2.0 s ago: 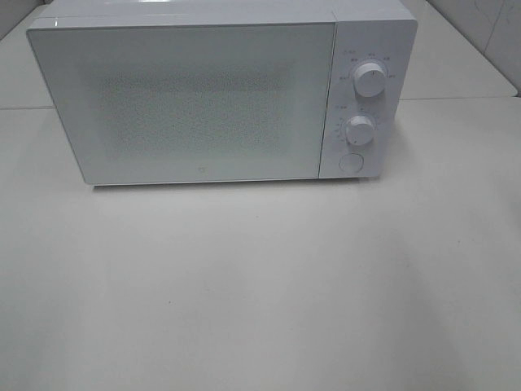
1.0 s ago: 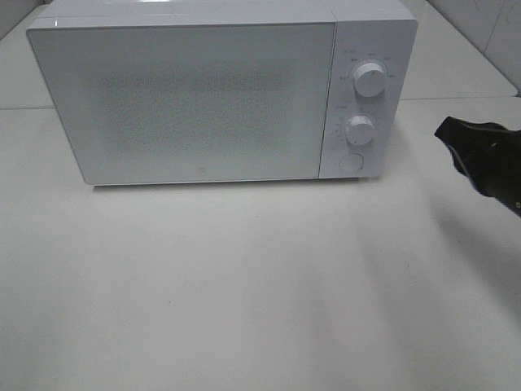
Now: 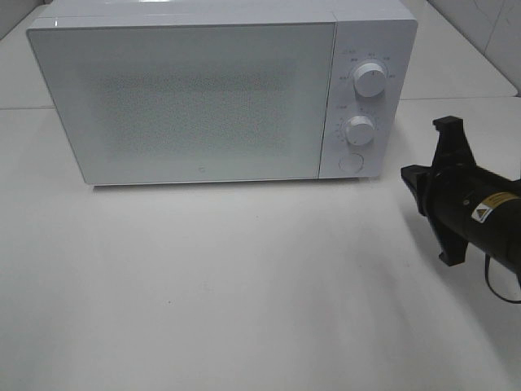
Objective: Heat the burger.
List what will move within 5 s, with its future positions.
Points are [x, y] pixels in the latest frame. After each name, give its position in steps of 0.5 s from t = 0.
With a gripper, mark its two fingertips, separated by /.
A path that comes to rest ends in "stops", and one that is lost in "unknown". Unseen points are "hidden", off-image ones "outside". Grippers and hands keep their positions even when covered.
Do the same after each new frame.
white microwave door: [190, 104] [190, 104] [190, 104] [190, 104] [190, 104] [190, 104] [187, 118] [161, 157] [133, 174] [116, 184] [116, 184]
black robot gripper: [403, 169]/[404, 175] [371, 166]/[372, 172] [355, 164]/[356, 170] [347, 162]/[347, 168] [343, 161]/[344, 166] stops

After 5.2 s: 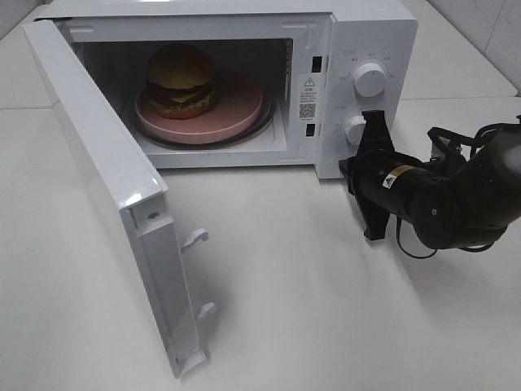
black robot gripper: [340, 162]/[341, 168] [357, 171]/[357, 181] [377, 175]/[373, 195] [387, 179]/[369, 207] [366, 183]/[342, 243] [288, 163]/[280, 228] [240, 138]/[238, 203] [221, 129]/[219, 192] [208, 122]/[205, 185] [205, 121]/[203, 184] [205, 115]/[203, 177]

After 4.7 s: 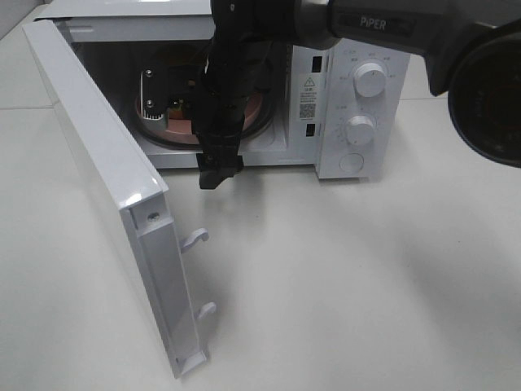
black robot gripper: [205, 121]/[204, 183] [205, 111]/[202, 173] [205, 106]/[202, 166] [204, 106]/[201, 165] [203, 104]/[199, 162] [202, 102]/[197, 159] [202, 104]/[197, 161] [202, 107]/[198, 164] [202, 112]/[197, 169] [203, 126]/[201, 145] [204, 129]/[203, 138]

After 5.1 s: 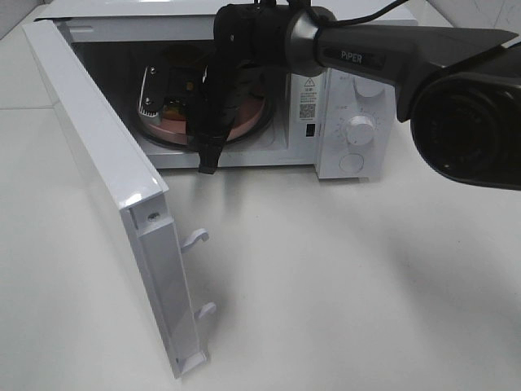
pink plate: [202, 108] [216, 115] [219, 122] [218, 116] [215, 110] [218, 112] [230, 115] [261, 133] [297, 153] [325, 167] [362, 184]
burger: [184, 83] [198, 92] [199, 98] [196, 93] [191, 87] [190, 89] [199, 91] [229, 107] [264, 121] [292, 131] [329, 142]
black robot gripper: [204, 129]/[204, 138] [219, 139]/[219, 148] [225, 147]/[225, 156] [228, 144]/[227, 152] [232, 138]/[231, 147] [246, 144]/[245, 153] [267, 149]/[267, 158] [305, 167]/[304, 175] [344, 186]/[343, 195] [380, 203]/[379, 212] [423, 221]/[422, 230]

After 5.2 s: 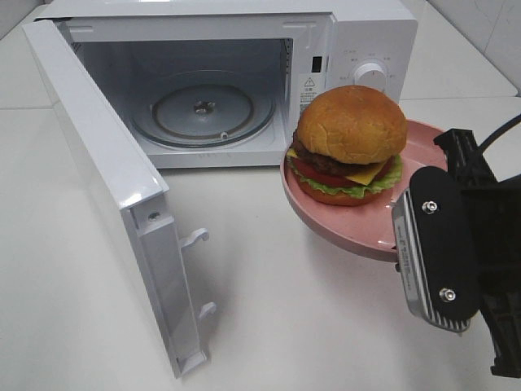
pink plate: [379, 190] [430, 186] [475, 173] [518, 175] hidden hidden hidden hidden hidden hidden hidden
burger: [347, 146] [404, 144] [457, 137] [517, 138] hidden hidden hidden hidden hidden hidden hidden
black robot gripper: [441, 228]/[440, 237] [484, 224]/[482, 233] [515, 211]/[515, 220] [519, 208]/[519, 217] [519, 214]/[519, 223] [519, 221]/[519, 231] [519, 224]/[519, 248] [519, 220]/[519, 270] [518, 218]/[506, 268] [513, 216]/[488, 260] [480, 200]/[451, 242]

